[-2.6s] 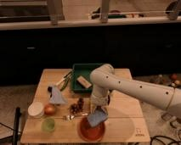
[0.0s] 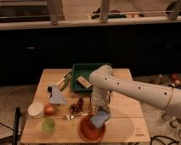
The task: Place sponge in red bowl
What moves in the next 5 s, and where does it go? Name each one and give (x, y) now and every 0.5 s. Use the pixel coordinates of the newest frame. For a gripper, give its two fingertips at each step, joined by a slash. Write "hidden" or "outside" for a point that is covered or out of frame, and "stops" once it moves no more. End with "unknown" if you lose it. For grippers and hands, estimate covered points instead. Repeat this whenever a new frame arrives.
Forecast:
blue sponge: (100, 118) (100, 118) (98, 120) (97, 122) (95, 124) (91, 126) (91, 126) stops
robot's right gripper: (100, 115)/(98, 116) (100, 115)/(98, 116) (98, 117)/(97, 117) (96, 119)/(94, 120) (101, 120)/(87, 122) (103, 119)/(82, 123) (102, 117)/(81, 121) (104, 114)/(83, 117) (105, 110)/(84, 113) stops

